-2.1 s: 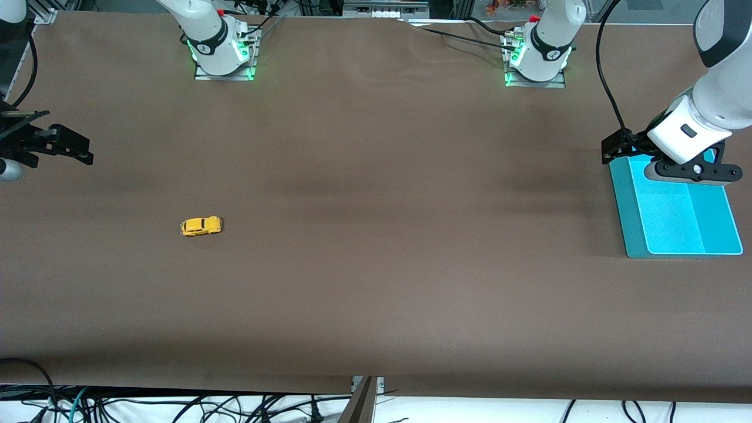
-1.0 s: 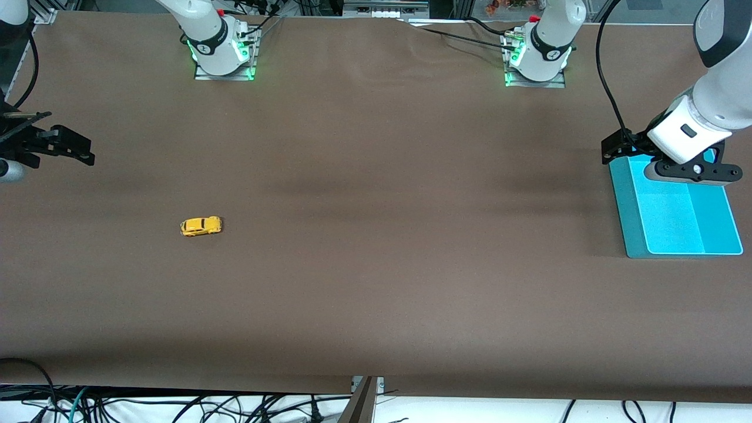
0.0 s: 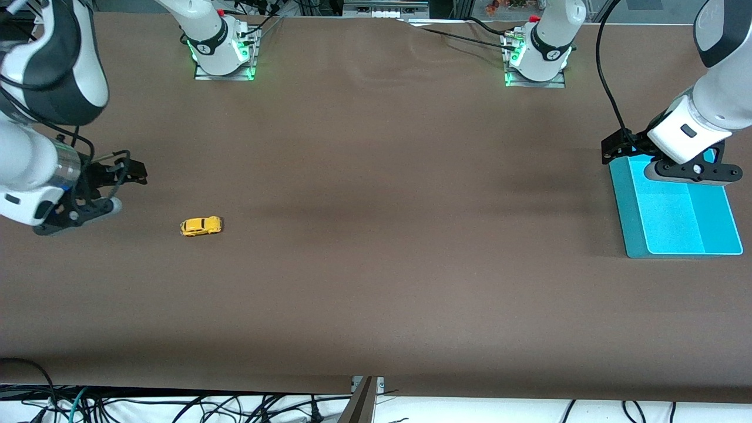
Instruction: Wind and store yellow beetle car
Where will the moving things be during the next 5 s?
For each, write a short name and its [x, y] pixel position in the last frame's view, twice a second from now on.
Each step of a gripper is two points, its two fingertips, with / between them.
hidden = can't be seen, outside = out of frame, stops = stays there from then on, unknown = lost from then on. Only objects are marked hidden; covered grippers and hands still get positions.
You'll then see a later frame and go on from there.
yellow beetle toy car: [201, 226] [201, 226] [201, 226] [201, 226] [201, 226] [201, 226] [201, 226] [201, 228] [201, 228] [195, 229] [184, 229]
robot's right gripper: [102, 196]/[143, 181] [137, 229]/[163, 199] [172, 237]/[183, 205] [188, 237]/[193, 207] [192, 240]/[194, 210] [197, 239]/[199, 216] [198, 239]/[199, 217] [198, 235]/[199, 222] [198, 235]/[199, 222] [193, 235]/[195, 222] [180, 235]/[183, 222]

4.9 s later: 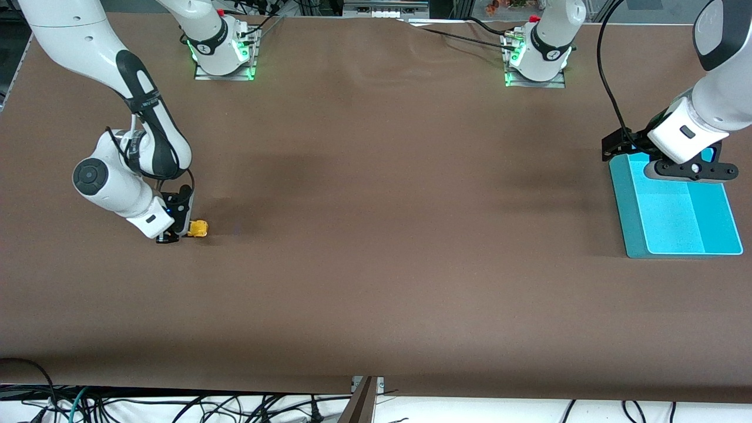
yellow beetle toy car: [188, 229] [175, 228] [164, 227] [157, 224] [169, 224] [256, 224] [363, 226] [421, 227] [464, 228] stops
robot's left gripper: [605, 156]/[648, 159] [606, 157]/[649, 160] [605, 157]/[648, 161] [605, 157]/[648, 160] [605, 156]/[648, 159] [605, 155]/[648, 159] [605, 155]/[648, 159] [605, 155]/[648, 158] [599, 161]/[642, 166] [547, 179]/[584, 188] [513, 185]/[544, 204]
robot's right gripper: [183, 235]/[186, 222] [170, 234]/[173, 221] [159, 233]/[162, 220] [150, 231]/[153, 218] [148, 237]/[153, 213] [130, 251]/[137, 218] [126, 249]/[140, 215] [101, 227]/[125, 192] [87, 208]/[122, 183] [90, 196]/[131, 181] [61, 189]/[110, 176]

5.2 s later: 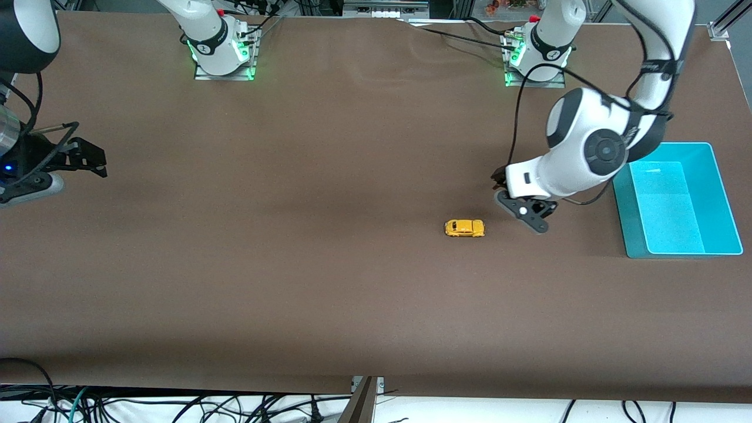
yellow beetle toy car: [464, 228] [464, 228] [464, 228] [464, 228] [480, 226] [496, 223] [512, 221] [561, 204] [611, 187] [662, 169] [659, 170]
robot's left gripper: [497, 186]/[524, 208] [466, 197]/[481, 225] [456, 202]/[463, 232] [458, 205]/[463, 235] [458, 207]/[463, 234] [459, 215]/[461, 230] [507, 212]/[512, 228] [607, 186]/[612, 203] [660, 171]/[663, 188] [667, 160]/[667, 176] [658, 161]/[658, 177]
robot's right gripper: [50, 186]/[101, 173] [29, 180]/[84, 168] [30, 155]/[84, 152] stops

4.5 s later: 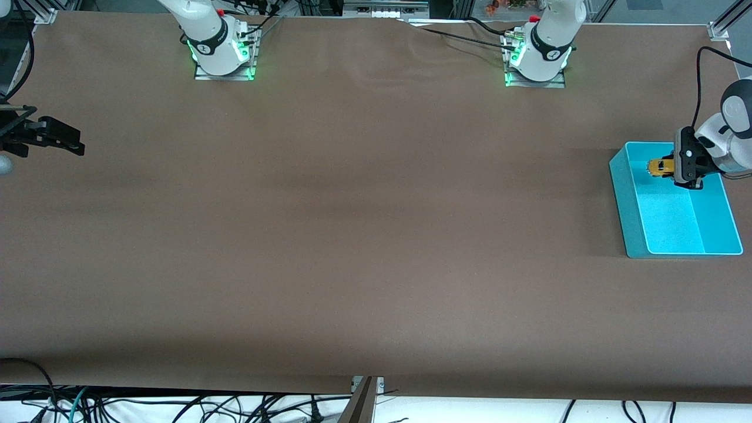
yellow beetle toy car: [665, 168] [658, 171] [651, 173] stops
robot's left gripper: [666, 160]/[667, 176] [657, 162]/[657, 177] [646, 167]/[646, 181] [646, 164]/[646, 186] [666, 158]/[667, 189] [681, 147]/[689, 182] [676, 136]/[700, 172] [658, 121]/[699, 147] [630, 130]/[675, 143] [605, 138]/[650, 143] [597, 163]/[643, 167]

